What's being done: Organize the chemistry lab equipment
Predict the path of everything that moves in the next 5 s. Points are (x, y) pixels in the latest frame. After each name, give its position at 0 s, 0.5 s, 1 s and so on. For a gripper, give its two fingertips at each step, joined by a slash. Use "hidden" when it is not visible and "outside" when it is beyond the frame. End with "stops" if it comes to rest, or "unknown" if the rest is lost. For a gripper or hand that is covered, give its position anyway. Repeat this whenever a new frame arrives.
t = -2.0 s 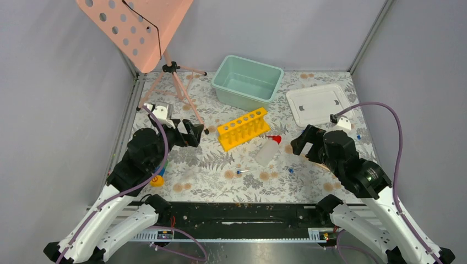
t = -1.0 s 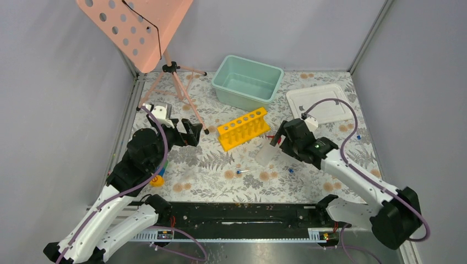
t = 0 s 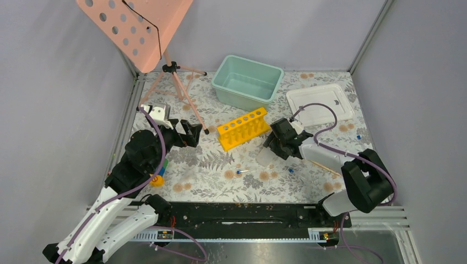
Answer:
wash bottle with red nozzle: (269, 152) (269, 133) (264, 91) (256, 86) (248, 93) stops
robot's left gripper: (179, 120)/(201, 124) (179, 120)/(201, 124) (178, 120)/(201, 124) (176, 120)/(199, 124) (176, 120)/(199, 124) (176, 120)/(199, 123) (169, 131)/(193, 130) (176, 157)/(189, 153) (183, 169)/(190, 166) (184, 164)/(184, 164) (187, 152)/(187, 152)
robot's right gripper: (266, 145)/(277, 152) (270, 128)/(280, 134) (265, 80)/(274, 87) (259, 76)/(269, 87) (264, 81)/(275, 92) (276, 129)/(286, 135) (274, 142)/(282, 145) (270, 143)/(278, 146) (270, 142)/(278, 145) (271, 141)/(279, 144) (256, 151)/(264, 154)

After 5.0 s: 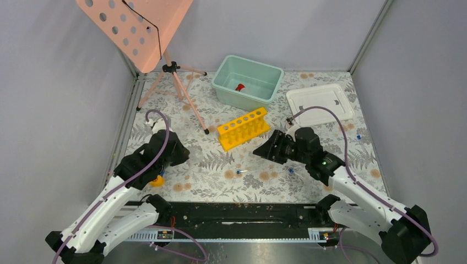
clear round dish: (190, 160) (202, 159) (207, 159) (227, 132) (252, 97) (249, 73) (256, 88) stops
robot's left gripper: (188, 152)/(188, 152) (199, 155)/(199, 155) (200, 154)/(201, 154) (189, 148)/(209, 149) (173, 138)/(196, 141) stops
robot's right gripper: (254, 152)/(261, 155) (220, 153)/(228, 157) (210, 162)/(212, 163) (219, 149)/(219, 149) (255, 102)/(255, 102) (253, 76)/(253, 76) (260, 85)/(262, 87) (275, 98)/(279, 102) (309, 139)/(312, 145) (315, 153)/(317, 159) (313, 156)/(316, 162)

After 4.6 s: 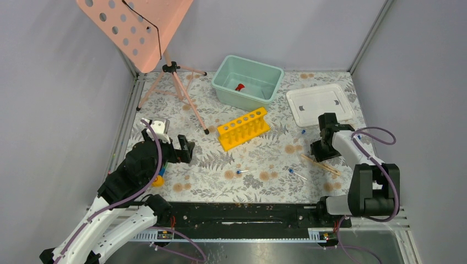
wooden test tube clamp: (321, 166) (321, 163) (321, 161) (322, 156) (306, 128) (278, 88) (269, 83) (265, 97) stops
robot's right gripper: (313, 155)/(316, 161) (313, 157)/(315, 164) (312, 159)/(313, 163) (313, 158)/(314, 160) (310, 138)/(310, 139) (274, 94)/(275, 94) (266, 89)/(267, 90) (269, 89)/(273, 92) (280, 125)/(285, 128) (291, 159)/(296, 161) (290, 163)/(297, 166)

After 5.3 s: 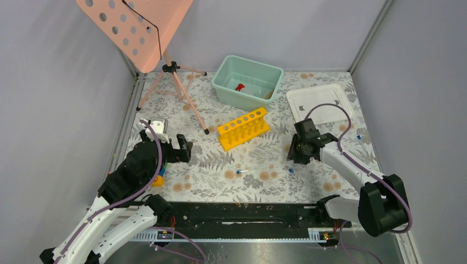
clear glass test tube: (293, 158) (293, 158) (292, 158) (285, 151) (273, 140) (249, 143) (245, 144) (243, 147) (247, 143) (261, 134) (265, 124)
robot's left gripper: (168, 139)/(192, 142) (170, 140)/(193, 143) (170, 140)/(193, 144) (171, 140)/(194, 144) (190, 144)/(209, 149) (223, 144)/(235, 147) (237, 150)/(247, 153) (238, 151)/(243, 154) (230, 152)/(242, 157) (201, 136)/(221, 146) (182, 138)/(204, 146)
robot's right gripper: (288, 159)/(294, 161) (287, 151)/(293, 153) (289, 155)/(293, 155) (290, 152)/(293, 152) (271, 135)/(273, 136) (248, 137)/(250, 138) (244, 137)/(246, 138) (246, 139)/(247, 140) (249, 138)/(251, 139) (269, 121)/(271, 121) (266, 112)/(269, 112)

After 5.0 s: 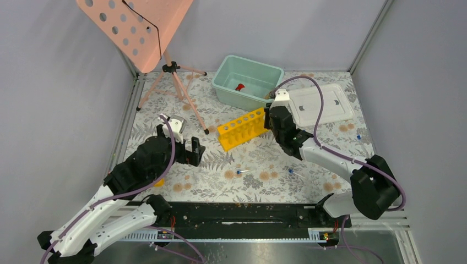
robot's left gripper: (182, 138)/(205, 147) (180, 138)/(203, 146) (180, 138)/(202, 146) (180, 138)/(202, 146) (179, 138)/(202, 146) (176, 138)/(200, 142) (185, 152)/(196, 149) (192, 155)/(197, 153) (193, 156)/(197, 155) stops
robot's right gripper: (267, 113)/(269, 112) (265, 109)/(267, 109) (264, 111)/(266, 111) (264, 112)/(266, 112) (263, 114)/(268, 113) (268, 121)/(273, 121) (276, 128)/(281, 128) (280, 131)/(285, 130) stops

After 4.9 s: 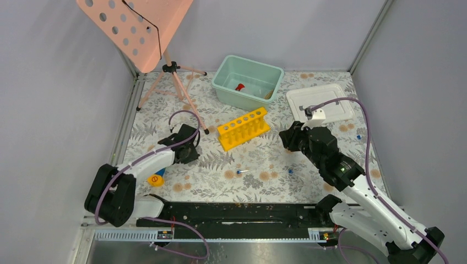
clear glass test tube: (198, 154) (207, 146) (227, 151) (229, 155) (231, 155) (231, 155) (232, 154) (246, 140) (258, 124) stops
robot's left gripper: (192, 158)/(194, 157) (205, 143)/(207, 143) (225, 155)/(226, 156) (227, 158)/(228, 159) (228, 159)/(229, 160) (228, 159)/(229, 160) (226, 158)/(229, 160) (209, 152)/(225, 163) (193, 143)/(213, 153) stops
robot's right gripper: (280, 132)/(285, 132) (264, 133)/(268, 133) (239, 145)/(245, 145) (234, 145)/(239, 147) (232, 144)/(235, 145) (232, 145)/(235, 146) (233, 146)/(234, 146) (246, 132)/(248, 133) (261, 113)/(264, 113) (259, 110)/(261, 110) (259, 111)/(261, 110)

